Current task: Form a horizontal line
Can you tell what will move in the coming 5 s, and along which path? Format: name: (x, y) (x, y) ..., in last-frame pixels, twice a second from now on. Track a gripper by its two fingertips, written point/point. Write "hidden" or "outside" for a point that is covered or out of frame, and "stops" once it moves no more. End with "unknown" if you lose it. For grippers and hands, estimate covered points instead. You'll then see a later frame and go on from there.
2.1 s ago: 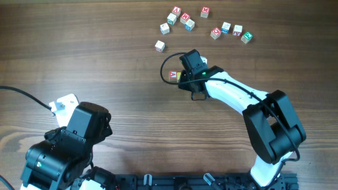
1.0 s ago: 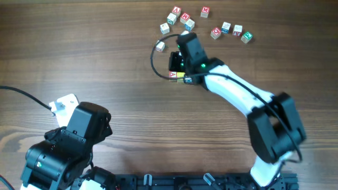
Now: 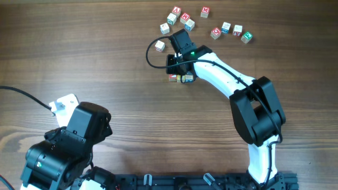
robot's right gripper: (173, 68)/(173, 68) (175, 61)/(175, 61) (173, 60)/(173, 60) (172, 67)/(172, 67) (173, 68)/(173, 68) (174, 68)/(174, 68) (159, 68)/(159, 68) (163, 73)/(164, 73) (166, 77)/(166, 77) (165, 74)/(165, 74) (166, 74)/(167, 74)

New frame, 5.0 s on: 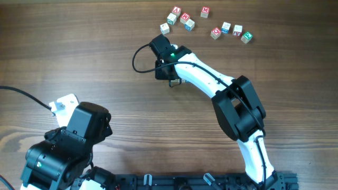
robot's right gripper: (166, 74)/(167, 74) (169, 73)/(169, 73) (160, 63)/(160, 63) (176, 57)/(176, 57) (178, 61)/(178, 61) (177, 65)/(177, 65) (177, 68)/(177, 68) (177, 68)/(177, 68) (177, 68)/(177, 68) (178, 69)/(178, 69) (171, 60)/(171, 60)

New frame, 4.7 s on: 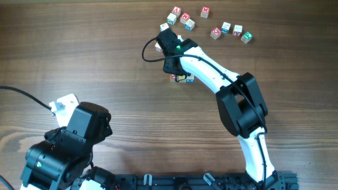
robot's right gripper: (178, 69)/(178, 69) (163, 69)/(163, 69) (169, 77)/(169, 77) (165, 69)/(165, 69) (209, 67)/(209, 67) (199, 77)/(199, 77) (198, 76)/(198, 76) (197, 75)/(197, 75) (216, 58)/(230, 63) (239, 55)/(267, 66) (267, 64)/(296, 76)

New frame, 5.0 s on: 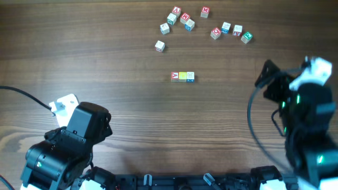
robot's left gripper: (65, 131)/(98, 117) (65, 131)/(98, 117) (65, 131)/(98, 117) (65, 131)/(98, 117) (67, 125)/(100, 111) (84, 121)/(105, 105) (86, 106)/(109, 98) (90, 102)/(116, 99) stops
robot's right gripper: (267, 64)/(296, 76) (269, 89)/(294, 99) (266, 91)/(283, 101) (255, 94)/(281, 98) stops

